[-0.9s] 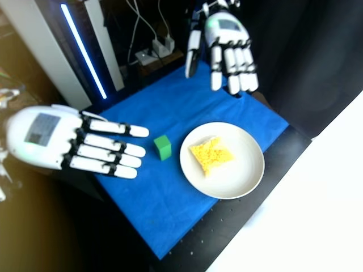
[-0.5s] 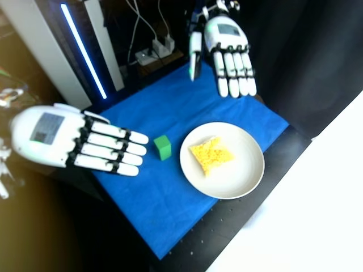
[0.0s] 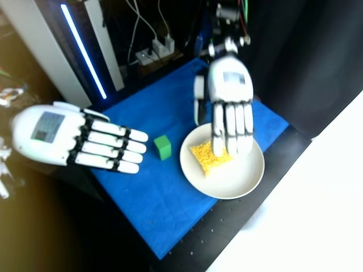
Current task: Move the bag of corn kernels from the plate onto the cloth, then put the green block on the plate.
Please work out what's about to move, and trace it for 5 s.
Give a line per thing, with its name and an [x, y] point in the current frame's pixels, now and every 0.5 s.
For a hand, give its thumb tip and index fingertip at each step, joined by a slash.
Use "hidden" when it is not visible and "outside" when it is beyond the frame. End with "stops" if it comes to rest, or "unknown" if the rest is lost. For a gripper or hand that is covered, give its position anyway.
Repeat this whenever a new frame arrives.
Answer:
bag of yellow corn kernels: [211, 155] [211, 155] [213, 139] [216, 98] [192, 94] [182, 92] stops
green block: [163, 147] [163, 147] [163, 147] [163, 147] [163, 147] [163, 147] hidden hidden [163, 132] hidden hidden
left robot hand: [110, 121]/[147, 138] [110, 121]/[147, 137] [111, 121]/[149, 134] [111, 122]/[149, 132] [112, 122]/[149, 132] [124, 124]/[162, 135] [143, 131]/[179, 132] [151, 137]/[172, 134] [166, 128]/[184, 124] [209, 143]/[232, 137] [208, 146]/[245, 141]
right robot hand: [198, 124]/[218, 155] [202, 139]/[220, 175] [205, 135]/[221, 155] [208, 91]/[221, 119] [177, 81]/[198, 106] [179, 72]/[214, 90] [193, 70]/[230, 83] [196, 70]/[232, 83] [197, 70]/[234, 82] [196, 71]/[233, 83] [196, 73]/[232, 85]

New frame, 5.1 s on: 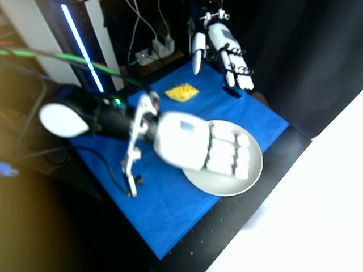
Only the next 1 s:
left robot hand: [208, 146]/[247, 142] [172, 95]/[222, 95] [109, 95]/[147, 103]
right robot hand: [196, 74]/[231, 86] [198, 67]/[237, 76] [206, 54]/[250, 51]

